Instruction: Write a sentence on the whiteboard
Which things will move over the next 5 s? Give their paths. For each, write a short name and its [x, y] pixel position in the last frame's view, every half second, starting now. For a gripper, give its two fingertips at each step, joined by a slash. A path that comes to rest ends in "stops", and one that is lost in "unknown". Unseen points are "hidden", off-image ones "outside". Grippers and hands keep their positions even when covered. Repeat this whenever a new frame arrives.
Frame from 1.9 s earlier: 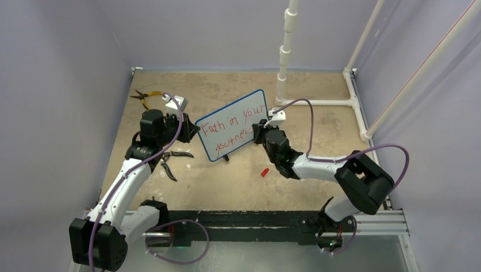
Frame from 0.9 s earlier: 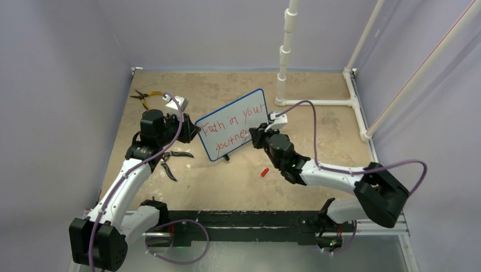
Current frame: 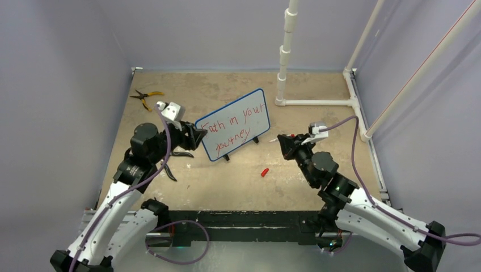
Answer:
white marker pen: [283, 138] [288, 140] [294, 141] [298, 142] [298, 142] [296, 143] [289, 146] [277, 149] [270, 152] stops
red marker cap: [265, 172] hidden hidden hidden hidden hidden [247, 153] [246, 162] stops
robot's left gripper: [196, 124]/[207, 130] [251, 156]/[259, 164] [263, 168]/[271, 175] [267, 169]/[272, 174] [267, 173]/[270, 176] [262, 175]/[263, 176] [248, 153]/[249, 155] [244, 165]/[245, 167] stops
robot's right gripper: [280, 134]/[281, 134] [287, 137]/[289, 137] [294, 139]/[295, 139] [295, 138]/[297, 138] [295, 138]/[297, 138] [294, 139]/[296, 139] [287, 142]/[288, 141] [274, 143]/[275, 143] [267, 148]/[268, 147] stops

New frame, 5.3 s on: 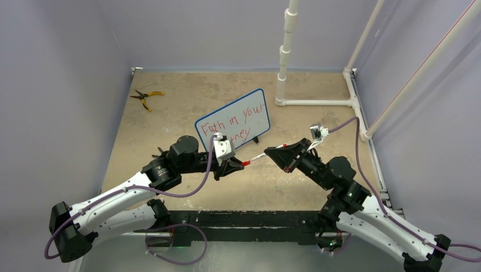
white marker pen: [268, 153] [267, 153] [264, 154] [261, 154] [257, 155] [252, 156] [249, 161] [253, 162] [272, 157] [283, 153] [284, 155]
red marker cap: [245, 163] [245, 163] [245, 163] [244, 163] [241, 163] [237, 165] [235, 171] [240, 173] [261, 165] [275, 162] [279, 168]
robot's left gripper: [244, 164]/[244, 166] [243, 164]/[244, 166] [243, 164]/[244, 166] [242, 164]/[243, 166] [241, 163]/[241, 166] [237, 166]/[238, 168] [235, 171]/[236, 173] [237, 166]/[239, 174] [213, 131]/[229, 145] [172, 118]/[194, 120] [151, 120]/[175, 114]
robot's right gripper: [265, 149]/[266, 148] [265, 149]/[266, 148] [263, 150]/[263, 150] [259, 151]/[260, 150] [252, 153]/[253, 152] [247, 155]/[247, 154] [243, 160]/[243, 160] [245, 164]/[246, 164] [271, 153]/[272, 153] [281, 148]/[287, 150] [288, 134]/[307, 141]

